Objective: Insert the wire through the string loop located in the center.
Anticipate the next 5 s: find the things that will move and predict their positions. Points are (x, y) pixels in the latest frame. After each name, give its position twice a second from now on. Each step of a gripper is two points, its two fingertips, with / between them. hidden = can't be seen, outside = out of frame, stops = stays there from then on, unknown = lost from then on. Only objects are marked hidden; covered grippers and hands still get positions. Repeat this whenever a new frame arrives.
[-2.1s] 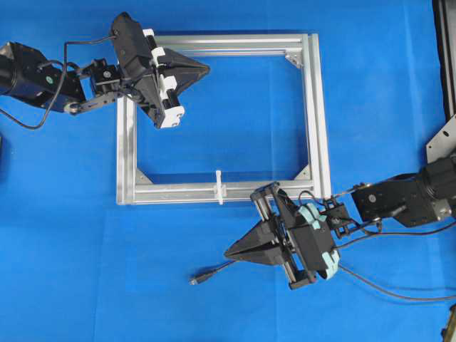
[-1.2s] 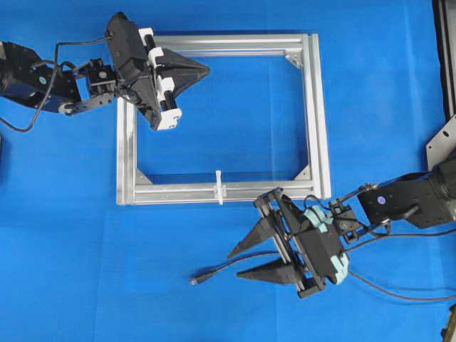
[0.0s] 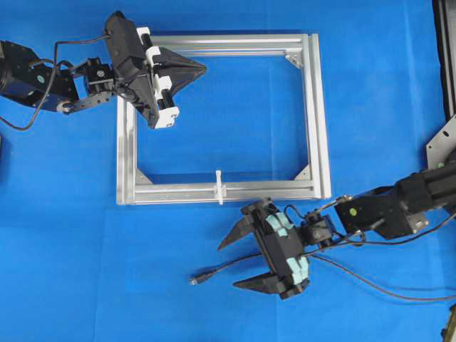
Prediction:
black wire with USB plug: (324, 260) (324, 260) (324, 260) (324, 259) (325, 255) (326, 251) (325, 250) (325, 250) (325, 250) (326, 250) (338, 243)
robot's right gripper: (234, 290)/(219, 250) (232, 287)/(218, 251) (225, 270)/(225, 268) (225, 269)/(225, 268) (228, 265)/(227, 264) (228, 262)/(228, 261) (229, 262)/(228, 261) (228, 262)/(228, 261) (228, 262)/(228, 261) (229, 262)/(228, 261) (253, 254)/(252, 253)

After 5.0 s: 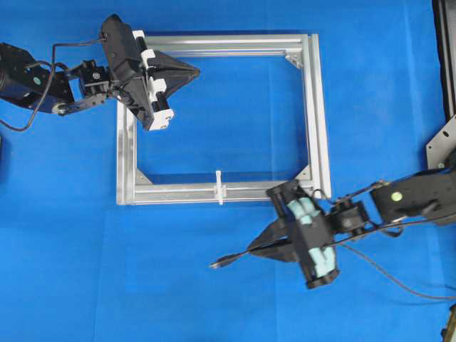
black wire with USB plug: (338, 244) (351, 235) (348, 210) (349, 197) (349, 197) (349, 197) (349, 197) (346, 197) (332, 205) (326, 208) (326, 209)
robot's left gripper: (196, 75)/(197, 78) (196, 75)/(197, 78) (196, 75)/(197, 78) (196, 75)/(197, 78) (196, 75)/(197, 78) (196, 75)/(197, 78) (196, 75)/(197, 78) (196, 75)/(197, 78) (196, 75)/(197, 78) (195, 77)/(195, 80) (195, 152)/(196, 155)
robot's right gripper: (251, 255)/(250, 253) (275, 247)/(275, 246) (267, 212)/(266, 210) (267, 188)/(267, 187) (267, 188)/(267, 187) (267, 188)/(267, 187) (267, 188)/(267, 187) (263, 189)/(262, 188) (235, 192)/(235, 190) (225, 192)/(225, 191) (225, 192)/(225, 191)

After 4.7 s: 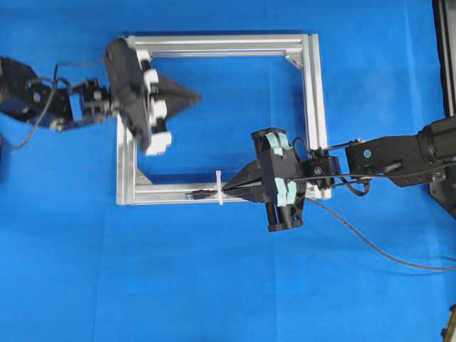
black wire with USB plug: (326, 209) (326, 209) (326, 209) (326, 209) (326, 209) (326, 209) (326, 209) (326, 209) (326, 210) (326, 210) (314, 217)
robot's left gripper: (197, 103)/(198, 106) (193, 183)/(192, 186) (191, 186)/(191, 189) (197, 169)/(194, 212) (196, 172)/(194, 217) (199, 175)/(197, 219) (200, 174)/(198, 219) (199, 193)/(198, 199) (198, 193)/(198, 199) (198, 193)/(198, 199) (183, 191)/(183, 197)
robot's right gripper: (225, 192)/(225, 191) (225, 192)/(225, 191) (226, 192)/(226, 191) (226, 192)/(226, 191) (226, 192)/(226, 191) (226, 192)/(226, 191) (226, 192)/(226, 191) (226, 191)/(226, 190) (226, 193)/(225, 189) (230, 215)/(225, 166) (230, 216)/(225, 166)

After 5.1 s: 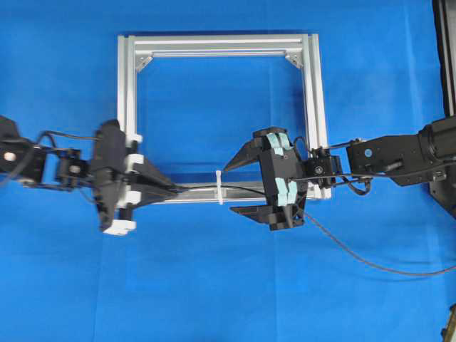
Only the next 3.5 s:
black wire with USB plug: (311, 219) (279, 235) (278, 237) (286, 234) stops
robot's left gripper: (171, 190)/(170, 196) (118, 188)/(117, 194) (113, 188)/(111, 195) (110, 171)/(104, 211) (113, 168)/(106, 213) (134, 161)/(130, 207) (147, 159)/(141, 206) (147, 159)/(141, 206)
robot's right gripper: (230, 215)/(225, 166) (229, 215)/(225, 166) (230, 215)/(225, 166) (230, 215)/(225, 166) (230, 215)/(225, 166) (233, 210)/(228, 158) (240, 206)/(235, 151) (240, 206)/(235, 151)

